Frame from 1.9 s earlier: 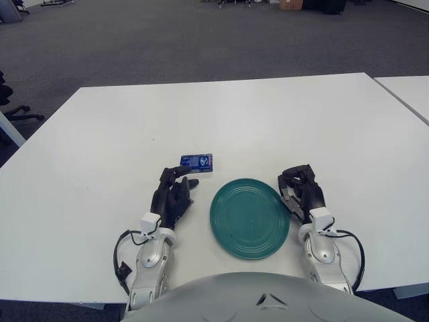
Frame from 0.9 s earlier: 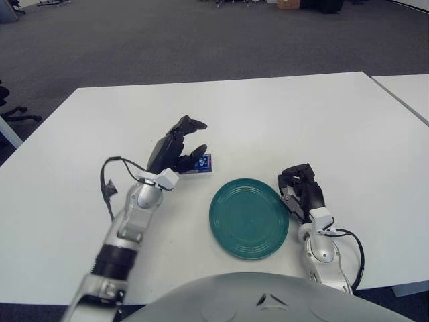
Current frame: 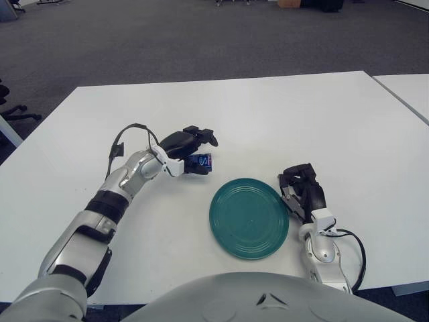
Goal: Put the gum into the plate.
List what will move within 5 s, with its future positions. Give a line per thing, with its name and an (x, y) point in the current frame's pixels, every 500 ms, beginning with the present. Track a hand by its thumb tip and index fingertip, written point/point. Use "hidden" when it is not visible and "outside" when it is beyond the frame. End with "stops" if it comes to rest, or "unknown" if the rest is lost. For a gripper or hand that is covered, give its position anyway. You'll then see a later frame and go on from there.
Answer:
blue gum pack: (196, 164) (198, 163) (202, 162) (204, 163) (203, 164) (203, 168) (204, 171) (208, 177) (212, 184) stops
left robot hand: (207, 172)/(217, 145) (203, 179)/(214, 152) (202, 176)/(212, 149) (202, 169)/(210, 147) (201, 160)/(208, 148) (198, 157)/(207, 150) (201, 160)/(208, 152) (206, 165)/(211, 150) (211, 165)/(209, 138) (214, 151)/(201, 128) (212, 150)/(197, 130)

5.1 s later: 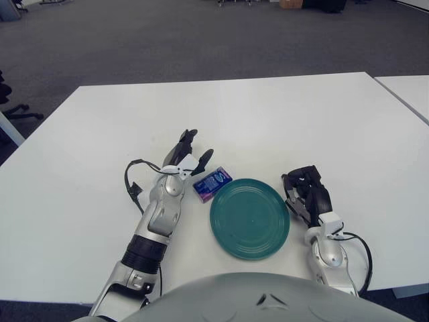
left robot hand: (212, 150)/(196, 131) (213, 163)/(198, 139) (214, 175)/(201, 147) (216, 184)/(203, 154) (215, 191)/(204, 158) (214, 193)/(204, 158) (214, 194)/(205, 159) (215, 194)/(208, 161) (217, 197)/(212, 165) (217, 198)/(213, 168) (217, 198)/(212, 170)

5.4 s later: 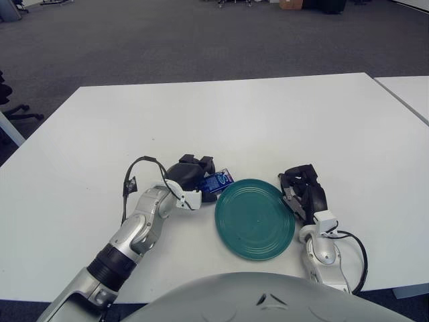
blue gum pack: (213, 183) (208, 178) (206, 175) (204, 172) (202, 168) (210, 152) (218, 155) (236, 183) (246, 205) (251, 215) (252, 215)
left robot hand: (217, 199)/(212, 172) (208, 192)/(208, 167) (203, 187)/(207, 163) (198, 183)/(206, 159) (193, 178)/(205, 156) (199, 162)/(213, 137) (205, 163)/(222, 140) (222, 189)/(244, 167) (229, 206)/(255, 188) (235, 214)/(260, 199) (237, 216)/(261, 201)
right robot hand: (281, 176)/(285, 173) (281, 176)/(285, 173) (281, 176)/(285, 173) (281, 176)/(285, 173) (281, 176)/(285, 173) (281, 176)/(285, 173) (281, 177)/(285, 174) (283, 175)/(288, 173) (286, 175)/(291, 172) (290, 174)/(294, 172) (292, 174)/(296, 172)

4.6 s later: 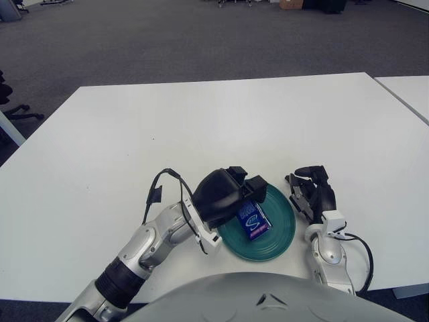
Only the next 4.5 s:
left robot hand: (236, 215)/(261, 201) (237, 216)/(261, 201) (249, 228)/(273, 187) (251, 233)/(277, 178) (236, 204)/(250, 165) (217, 168)/(217, 150) (205, 163)/(207, 151) (195, 166)/(204, 155) (186, 168)/(200, 160) (186, 173)/(200, 165)

